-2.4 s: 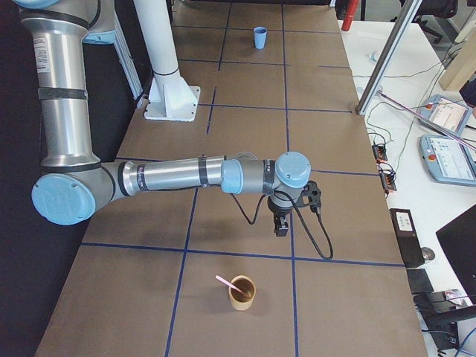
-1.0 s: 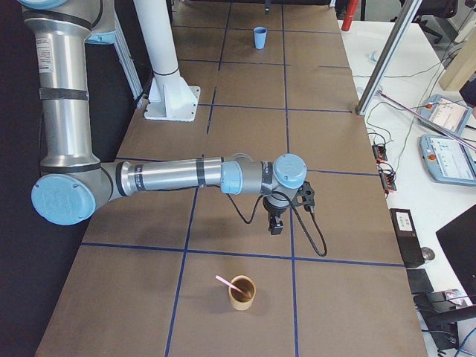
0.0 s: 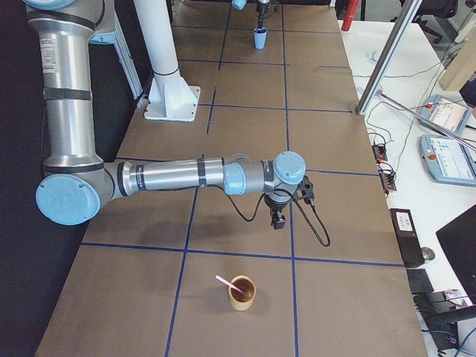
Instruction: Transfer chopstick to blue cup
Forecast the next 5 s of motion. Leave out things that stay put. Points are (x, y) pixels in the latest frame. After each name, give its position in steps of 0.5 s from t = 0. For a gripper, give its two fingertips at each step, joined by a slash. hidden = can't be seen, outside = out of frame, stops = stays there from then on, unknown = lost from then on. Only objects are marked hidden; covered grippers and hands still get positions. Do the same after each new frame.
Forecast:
blue cup: (260, 38) (266, 41) (267, 52) (258, 78) (253, 91) (250, 96) stops
left gripper: (260, 33)/(260, 30) (266, 35)/(266, 32) (267, 46)/(267, 43) (257, 73)/(257, 69) (252, 86)/(252, 82) (249, 91)/(249, 87) (251, 90)/(251, 86) (259, 80)/(258, 74) (263, 73)/(263, 67) (263, 71)/(263, 65) (263, 69)/(263, 63)
right gripper: (279, 228)/(278, 222) (278, 228)/(277, 222) (277, 229)/(276, 223) (276, 230)/(275, 224) (275, 230)/(274, 224) (275, 231)/(274, 225) (272, 239)/(272, 233) (264, 259)/(264, 251) (255, 276)/(255, 268) (244, 290)/(245, 282) (233, 305)/(235, 296)

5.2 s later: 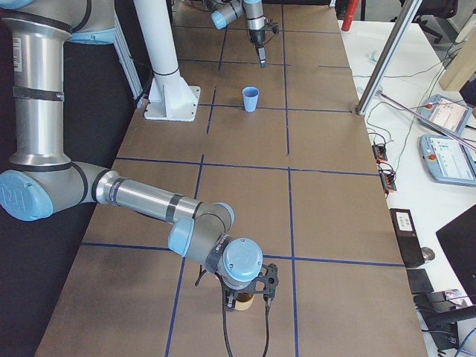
tan wooden cup: (242, 293) (242, 293) (246, 288) (254, 279) (259, 273) stops
left gripper: (263, 68)/(263, 62) (262, 66)/(261, 60) (262, 64)/(261, 59) (261, 64)/(261, 58) (262, 63)/(261, 57) (265, 62)/(264, 56) (268, 60)/(267, 54) (271, 59)/(269, 53) (271, 59)/(269, 53) (271, 59)/(269, 53) (275, 54)/(273, 48)
right gripper: (229, 310)/(231, 301) (226, 307)/(228, 299) (220, 286)/(223, 279) (213, 254)/(215, 248) (216, 216)/(218, 211) (239, 168)/(241, 163) (263, 120)/(263, 116) (276, 84)/(276, 81) (265, 83)/(265, 80) (256, 85)/(256, 81) (257, 94)/(257, 90)

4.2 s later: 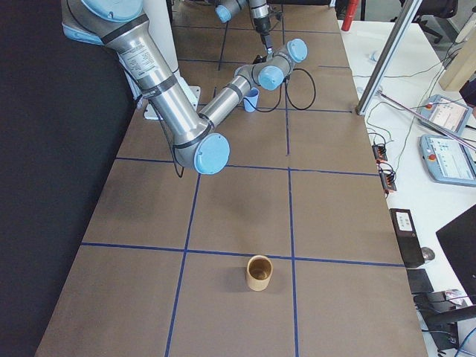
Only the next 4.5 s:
left gripper: (271, 59)/(269, 53) (271, 59)/(269, 53) (278, 49)/(277, 43) (283, 42)/(281, 37) outside outside outside outside outside outside
right gripper: (260, 83)/(260, 80) (254, 87)/(254, 83) (260, 101)/(260, 96) (266, 138)/(266, 131) (272, 196)/(272, 189) (278, 254)/(278, 246) (271, 277)/(271, 268) (267, 291)/(267, 282) (272, 288)/(271, 279) (277, 286)/(276, 277)

